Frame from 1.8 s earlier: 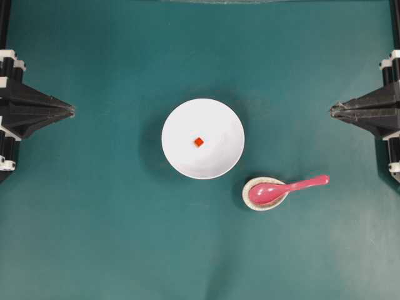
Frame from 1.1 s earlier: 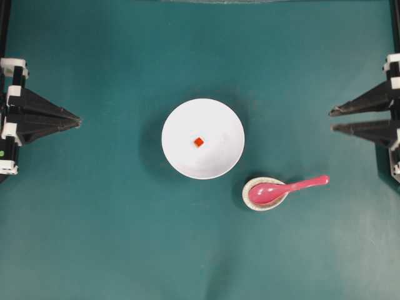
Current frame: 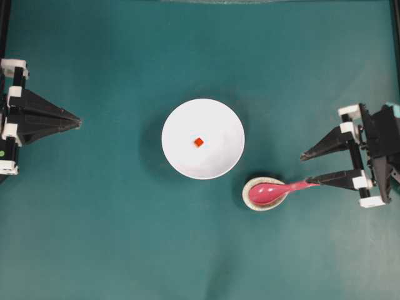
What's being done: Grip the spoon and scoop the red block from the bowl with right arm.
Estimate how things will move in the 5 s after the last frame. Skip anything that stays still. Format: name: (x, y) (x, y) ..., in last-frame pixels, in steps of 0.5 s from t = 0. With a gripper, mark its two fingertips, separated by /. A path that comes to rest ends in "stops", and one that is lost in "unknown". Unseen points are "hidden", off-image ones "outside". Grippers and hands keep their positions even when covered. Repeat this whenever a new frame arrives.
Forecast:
pink spoon: (281, 189) (281, 189) (281, 189) (281, 189) (281, 189) (281, 189) (278, 191) (270, 197) (265, 175) (260, 161) (256, 148)
robot's right gripper: (310, 189)/(302, 151) (308, 193)/(301, 157) (308, 197)/(302, 163) (305, 200)/(298, 166) (303, 204)/(296, 170) (302, 199)/(297, 175) (300, 198)/(295, 177) (292, 205)/(286, 181) (288, 184)/(284, 159) (285, 170)/(282, 144) (281, 158)/(281, 133)

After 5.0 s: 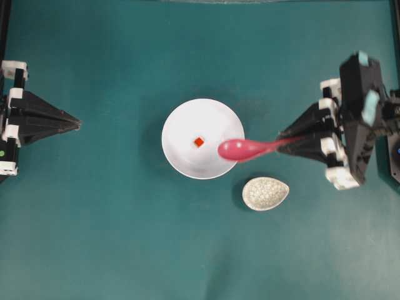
pink spoon: (256, 147) (261, 133) (241, 134) (237, 136) (233, 139) (228, 140) (214, 139) (203, 140) (197, 141) (198, 141) (201, 141)
red block: (199, 142) (199, 142) (199, 142) (199, 142) (199, 142) (199, 142) (188, 141) (179, 142) (176, 142) (175, 141) (173, 139)
robot's right gripper: (281, 155)/(281, 130) (282, 141)/(287, 119) (256, 140)/(263, 118) (242, 140)/(248, 118) (241, 143)/(247, 122) (238, 145)/(244, 124) (220, 144)/(226, 123) (208, 145)/(214, 124) (202, 147)/(208, 127) stops

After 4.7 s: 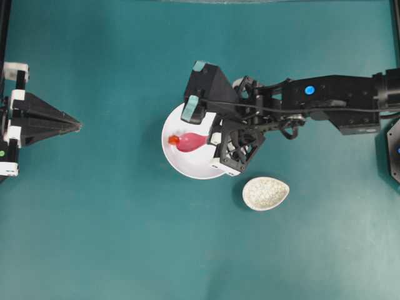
pink spoon: (201, 141) (200, 141) (199, 140) (201, 139) (205, 137) (225, 131) (227, 134) (223, 142) (208, 139) (200, 131) (200, 130)
red block: (174, 140) (173, 138) (172, 136) (196, 142) (222, 148) (202, 143) (195, 141) (195, 141) (184, 137) (176, 130) (174, 129)
robot's right gripper: (206, 147)/(213, 126) (204, 146)/(210, 125) (205, 147)/(211, 127) (208, 147)/(214, 127) (216, 145)/(222, 125) (246, 132)/(253, 112) (233, 138)/(240, 118) (232, 147)/(239, 127) (214, 145)/(220, 125) (201, 136)/(209, 116) (207, 135)/(214, 115)

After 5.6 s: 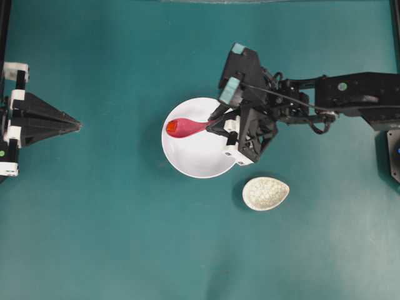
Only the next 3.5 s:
pink spoon: (198, 127) (207, 126) (216, 131) (222, 133) (220, 123) (219, 115) stops
red block: (171, 126) (185, 125) (195, 132) (200, 135) (197, 127) (195, 119) stops
robot's right gripper: (207, 134)/(213, 114) (223, 134)/(227, 114) (243, 144)/(245, 123) (239, 141)/(241, 119) (238, 126)/(241, 104) (238, 122)/(241, 99) stops

